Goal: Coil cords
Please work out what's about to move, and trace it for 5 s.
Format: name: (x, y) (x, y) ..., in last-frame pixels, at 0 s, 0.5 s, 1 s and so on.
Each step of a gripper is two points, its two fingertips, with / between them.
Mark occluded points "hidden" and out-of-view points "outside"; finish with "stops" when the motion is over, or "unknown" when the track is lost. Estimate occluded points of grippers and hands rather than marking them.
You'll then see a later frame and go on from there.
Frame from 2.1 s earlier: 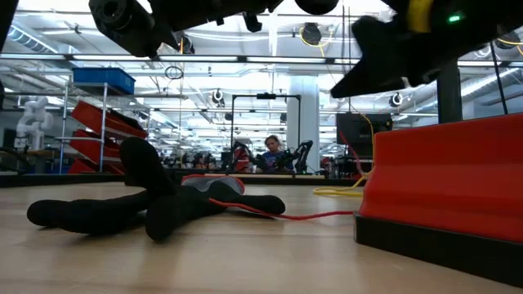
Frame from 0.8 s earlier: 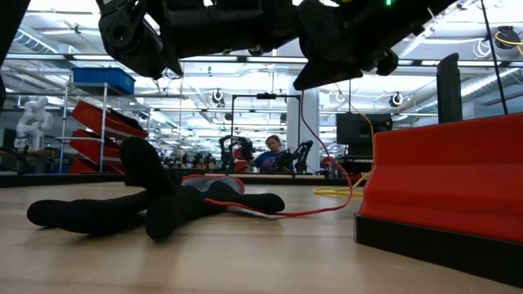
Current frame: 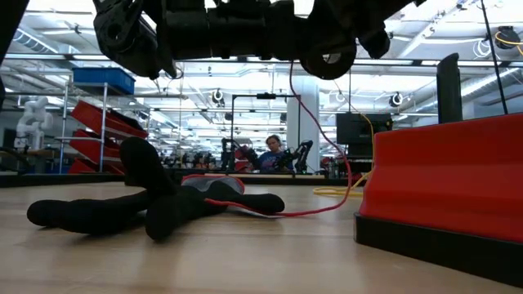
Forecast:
black wire spool: (328, 51) (327, 63) (327, 67) (329, 49) (330, 35) (330, 30) (326, 24) (325, 21) (325, 17) (326, 10) (329, 1)
red cord: (330, 143) (345, 143) (359, 148) (361, 156) (360, 158) (358, 156) (353, 151) (351, 148) (349, 145) (348, 138) (347, 132)
robot's left gripper: (328, 26)/(328, 26) (330, 41)/(330, 41) (329, 40)/(329, 40) (328, 24)/(328, 24) (326, 19)/(326, 19) (325, 14)/(325, 14) (317, 15)/(317, 15) (319, 13)/(320, 12) (319, 10)/(319, 10) outside outside
robot's right gripper: (287, 55)/(287, 55) (319, 24)/(319, 24) (349, 39)/(349, 39) (364, 59)/(364, 59) (344, 100)/(344, 100) (360, 99)/(360, 99) (330, 93)/(330, 93) (320, 95)/(320, 95) (334, 94)/(337, 94) (367, 105)/(370, 106) (348, 82)/(353, 82)

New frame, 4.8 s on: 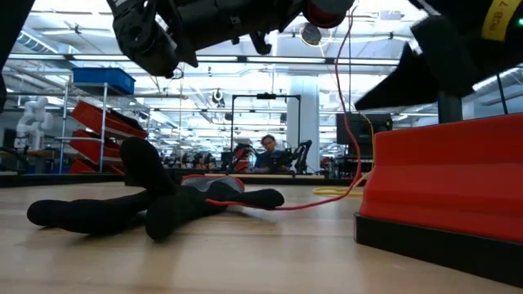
black wire spool: (328, 1) (330, 2) (330, 2) (332, 5) (333, 7) (335, 11) (337, 16) (338, 16) (337, 22) (337, 38) (338, 54)
red cord: (347, 131) (347, 133) (346, 136) (346, 139) (346, 141) (338, 139) (328, 137) (342, 139) (334, 137) (329, 134) (323, 130)
robot's left gripper: outside outside outside outside outside outside (329, 4)/(329, 3) outside (333, 1)/(334, 1) (336, 18)/(336, 18) (339, 31)/(340, 30)
robot's right gripper: (360, 106)/(364, 106) (345, 65)/(351, 65) (339, 69)/(344, 70) (335, 71)/(341, 72) (331, 72)/(337, 73) (324, 80)/(324, 80) (307, 86)/(307, 86) (322, 101)/(322, 101) (308, 94)/(308, 94) (306, 79)/(306, 79) (300, 52)/(300, 52)

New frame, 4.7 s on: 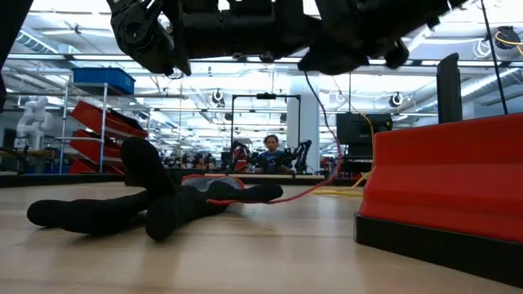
black wire spool: (337, 46) (338, 60) (339, 72) (344, 46) (347, 24) (342, 10) (339, 0) stops
red cord: (330, 132) (318, 128) (307, 123) (360, 96) (401, 74) (394, 68) (389, 63) (393, 61) stops
robot's left gripper: (337, 26)/(337, 26) (340, 43)/(340, 43) (342, 47)/(342, 47) (345, 24)/(346, 24) outside outside stops
robot's right gripper: (303, 68)/(303, 68) (312, 45)/(312, 45) (349, 46)/(349, 46) (378, 47)/(378, 47) (385, 50)/(385, 50) (392, 53)/(393, 54) (389, 56)/(390, 56) (403, 98)/(405, 98) (390, 94)/(393, 93) (382, 111)/(383, 110) (384, 110)/(385, 109)

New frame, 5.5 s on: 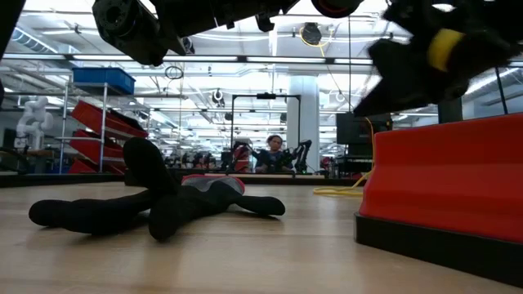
black wire spool: (338, 0) (339, 4) (339, 7) (339, 10) (339, 15) (339, 27) (339, 46) (340, 62) (340, 65) (345, 49) (346, 40)
red cord: (369, 75) (353, 83) (337, 90) (330, 94) (326, 96) (322, 90) (325, 66) (351, 36) (401, 51) (394, 79) (380, 90)
robot's left gripper: outside outside outside outside outside (339, 14)/(340, 14) (341, 28)/(341, 28) (341, 38)/(342, 38) (341, 44)/(342, 44) (344, 27)/(345, 27) (346, 9)/(347, 9)
robot's right gripper: (359, 112)/(359, 112) (327, 95)/(327, 95) (329, 86)/(329, 86) (330, 81)/(330, 81) (316, 70)/(316, 70) (308, 58)/(308, 58) (305, 30)/(305, 30) outside (385, 32)/(385, 32) (393, 79)/(393, 79) (373, 87)/(373, 87)

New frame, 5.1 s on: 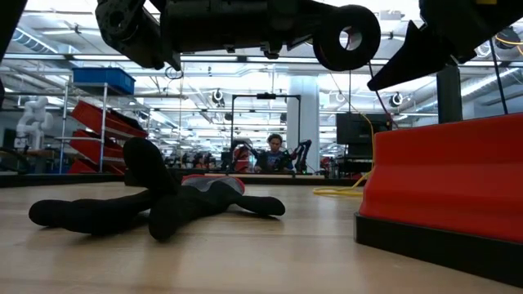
black wire spool: (346, 38) (345, 28) (344, 17) (339, 20) (333, 40) (334, 45) (337, 53) (338, 47) (340, 40) (341, 33) (343, 24)
red cord: (377, 91) (375, 87) (373, 83) (354, 87) (321, 100) (322, 98) (326, 86) (337, 84) (349, 83) (361, 80) (375, 76)
robot's left gripper: (346, 9)/(347, 9) outside outside (333, 0)/(333, 0) (329, 21)/(329, 21) (332, 28)/(332, 28) (335, 36)/(335, 36) (338, 36)/(338, 36) (335, 27)/(335, 27) (340, 40)/(340, 40) (347, 26)/(347, 26)
robot's right gripper: (373, 88)/(373, 88) (379, 112)/(380, 112) (384, 108)/(384, 108) (342, 110)/(343, 110) (310, 87)/(310, 87) (307, 91)/(307, 91) (306, 70)/(306, 70) (306, 55)/(306, 55) (332, 92)/(332, 92) (349, 72)/(349, 72) (387, 81)/(387, 81)

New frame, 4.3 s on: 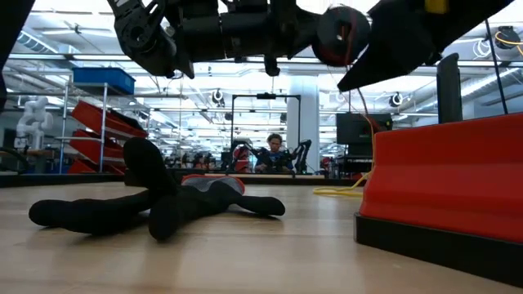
black wire spool: (341, 37) (342, 28) (344, 19) (341, 23) (337, 35) (338, 42) (338, 49) (338, 60) (339, 70) (340, 79) (341, 84)
red cord: (355, 82) (370, 78) (384, 73) (359, 85) (334, 95) (328, 92) (325, 88) (338, 82) (358, 73) (381, 64) (395, 64)
robot's left gripper: (336, 21)/(336, 21) (344, 36)/(344, 36) (346, 11)/(346, 11) (337, 8)/(337, 8) (335, 17)/(335, 17) (335, 17)/(335, 17) (337, 26)/(337, 26) (340, 35)/(340, 35) (342, 45)/(342, 45) (345, 53)/(345, 53) (350, 48)/(350, 48)
robot's right gripper: (343, 86)/(343, 86) (370, 75)/(370, 75) (396, 83)/(396, 83) (350, 98)/(350, 98) (316, 91)/(316, 91) (313, 82)/(313, 82) (305, 72)/(305, 72) (306, 56)/(306, 56) (332, 56)/(332, 56) (366, 60)/(366, 60) (380, 67)/(380, 67)

